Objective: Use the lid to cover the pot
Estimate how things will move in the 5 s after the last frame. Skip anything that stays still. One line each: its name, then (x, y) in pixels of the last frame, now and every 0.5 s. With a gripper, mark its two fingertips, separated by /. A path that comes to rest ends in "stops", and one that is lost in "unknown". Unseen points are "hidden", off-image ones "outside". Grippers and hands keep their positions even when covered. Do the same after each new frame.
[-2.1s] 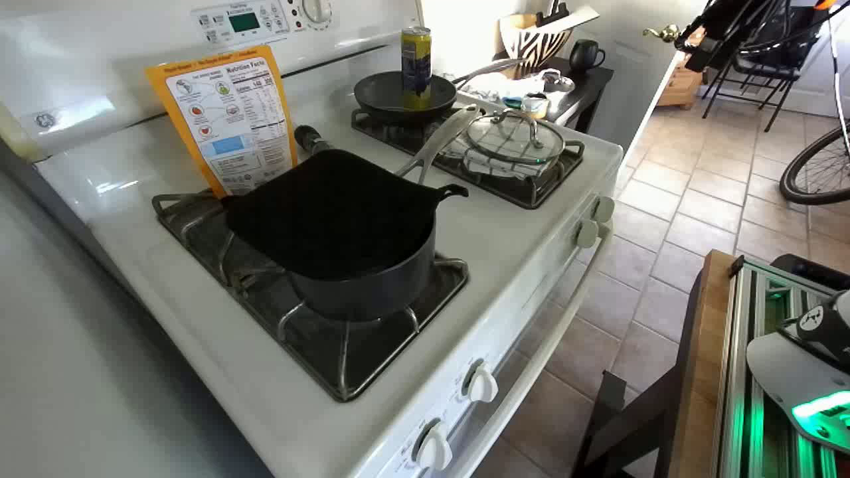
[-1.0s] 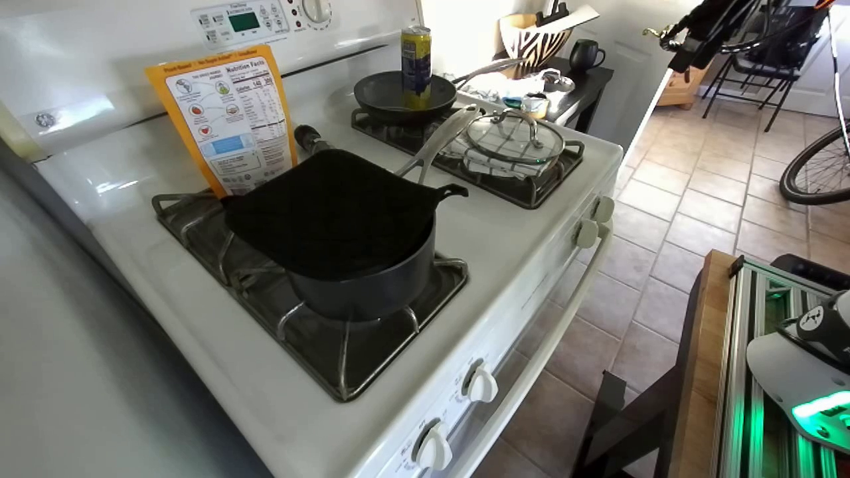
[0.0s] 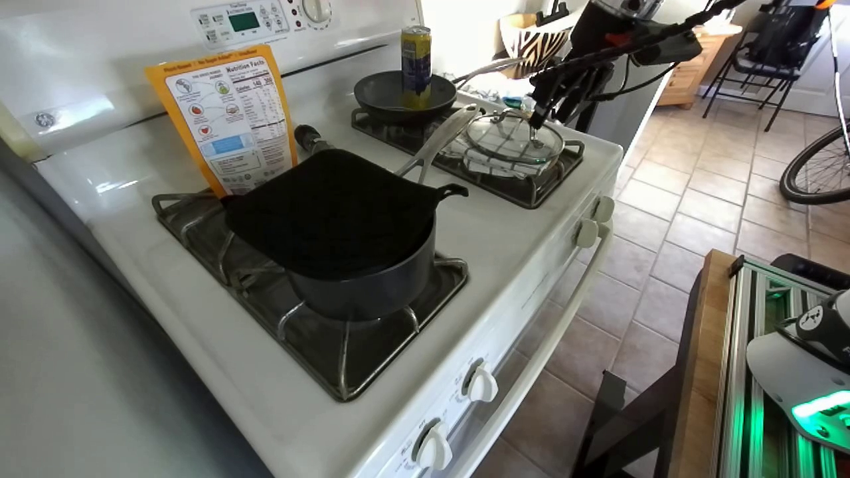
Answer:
glass pot lid: (514, 138) (514, 138) (515, 138) (519, 140) (519, 141) (519, 141) (513, 139) (514, 139) (519, 134) (545, 103) (560, 57)
gripper: (559, 120)/(535, 126) (546, 121)/(514, 127) (535, 135)/(520, 139) (534, 139)/(527, 142) (552, 136)/(531, 149) (542, 140)/(531, 148) (539, 136)/(527, 144) (534, 137)/(528, 142) (538, 132)/(533, 136) (569, 98)/(565, 102) (586, 49)/(584, 53)

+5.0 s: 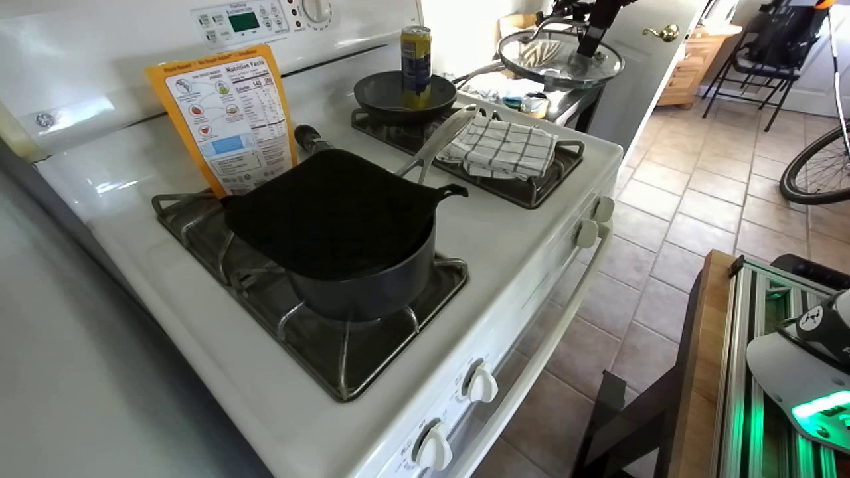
glass pot lid: (560, 57) (527, 53) (507, 71) (392, 139) (349, 175) (326, 196) (325, 191) (345, 188) (342, 204) (345, 193) (351, 200)
gripper: (586, 49)/(584, 53) (558, 41)/(558, 47) (550, 53)/(551, 59) (430, 113)/(431, 124) (356, 170)/(357, 181) (360, 167)/(361, 178) (358, 158)/(359, 170) (383, 157)/(384, 169) (377, 185)/(378, 196) (380, 169)/(380, 181) (392, 183)/(393, 195)

